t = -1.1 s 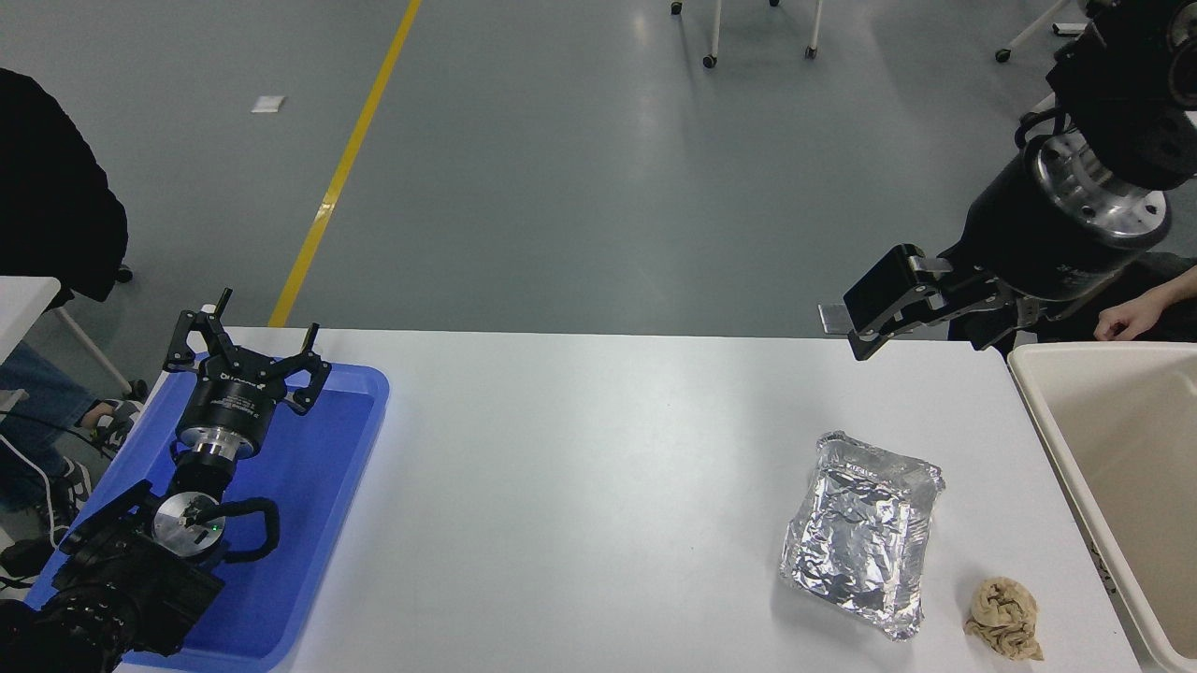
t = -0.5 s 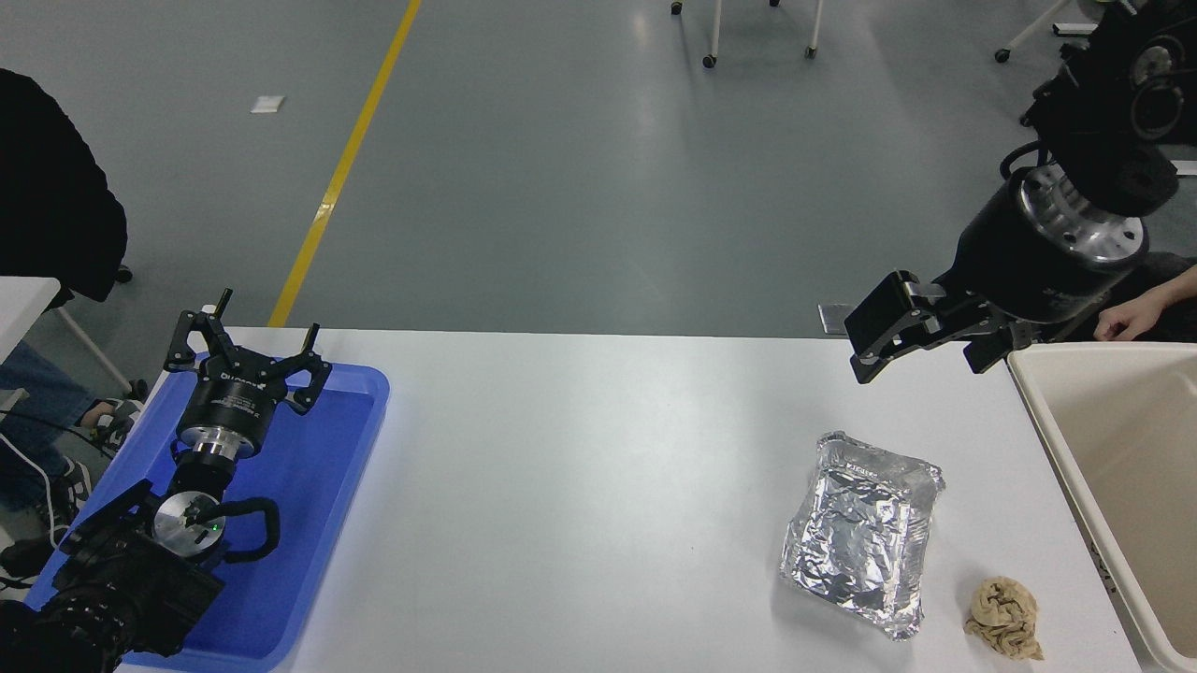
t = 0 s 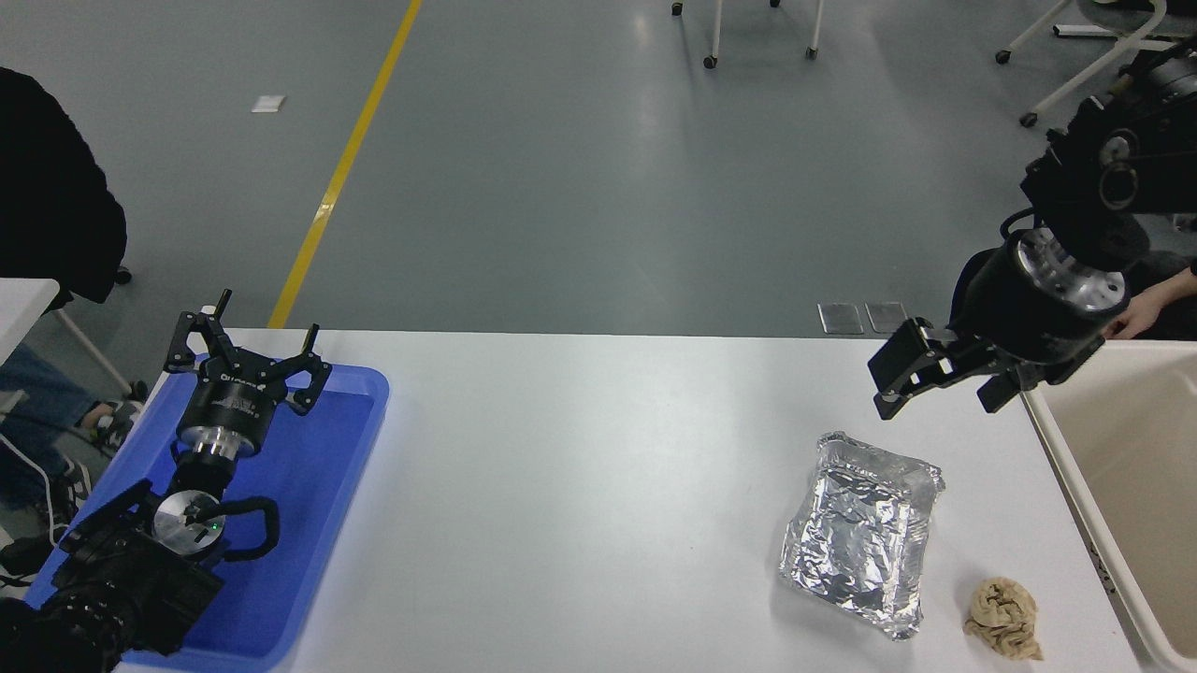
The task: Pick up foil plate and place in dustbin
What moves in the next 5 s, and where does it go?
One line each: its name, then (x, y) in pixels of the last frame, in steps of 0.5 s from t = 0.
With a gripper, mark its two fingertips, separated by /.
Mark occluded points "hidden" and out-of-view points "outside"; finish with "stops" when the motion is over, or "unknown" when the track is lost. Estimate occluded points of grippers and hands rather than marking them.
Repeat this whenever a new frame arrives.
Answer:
crinkled aluminium foil plate: (862, 533) (862, 533) (862, 533) (862, 533) (867, 542) (889, 537) (933, 475) (1005, 396) (1059, 348) (1162, 340) (1180, 373)
robot's right gripper: (890, 407)/(986, 402) (909, 450)/(991, 449) (889, 506)/(964, 507) (885, 539)/(947, 540) (914, 541)/(914, 541) (913, 519)/(913, 519) (969, 456)/(969, 456) (1049, 337)/(1049, 337) (1123, 299)/(1123, 299) outside outside

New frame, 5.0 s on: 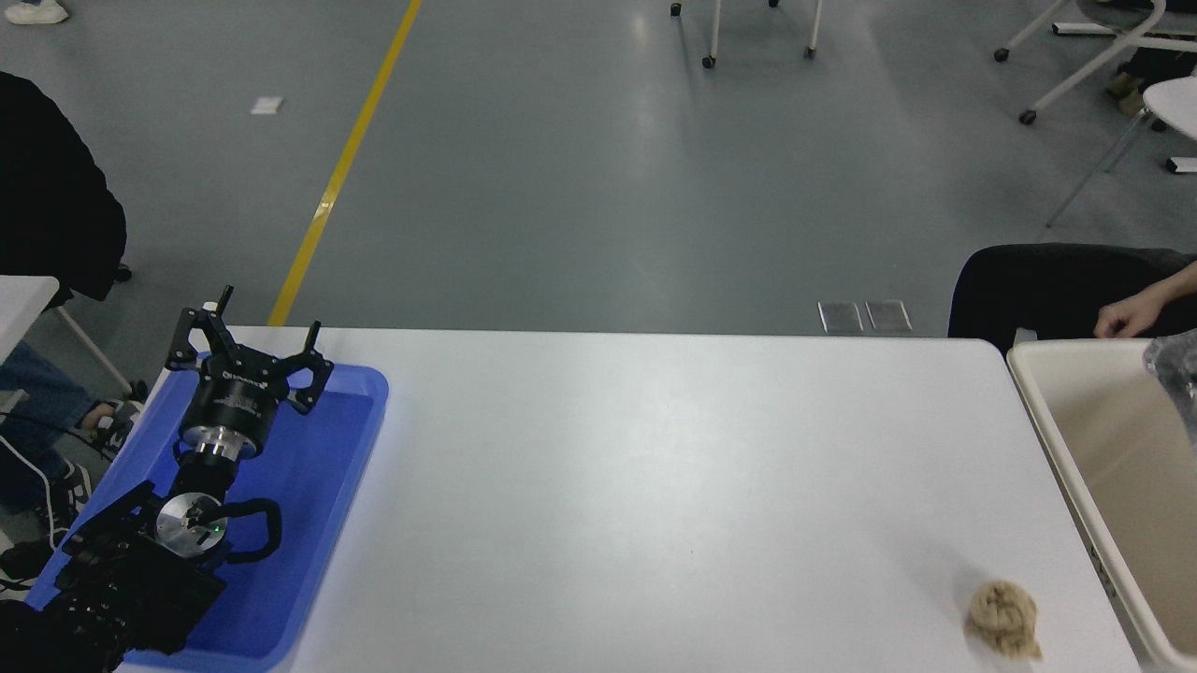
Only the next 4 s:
crinkled aluminium foil plate: (1180, 374) (1163, 463) (1146, 477) hidden hidden hidden hidden hidden hidden
robot's right gripper: outside outside outside (1155, 419)/outside (989, 390)/(1072, 382) (861, 401)/(944, 387) (839, 387)/(932, 367) (842, 398)/(941, 381) unknown

